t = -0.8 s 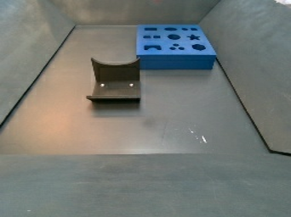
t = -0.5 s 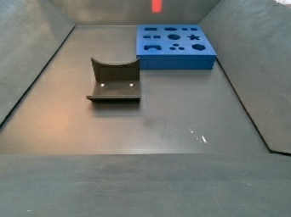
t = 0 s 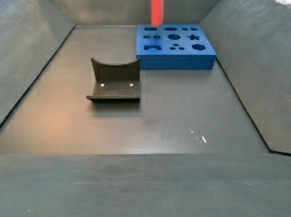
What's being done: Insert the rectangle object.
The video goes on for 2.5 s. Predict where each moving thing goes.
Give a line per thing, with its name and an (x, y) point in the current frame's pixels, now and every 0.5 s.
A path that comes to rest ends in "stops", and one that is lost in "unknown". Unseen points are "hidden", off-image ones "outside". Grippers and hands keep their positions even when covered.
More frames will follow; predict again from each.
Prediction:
red rectangular block: (157, 12) (158, 13) (157, 13) (156, 13) (152, 14) (150, 15)

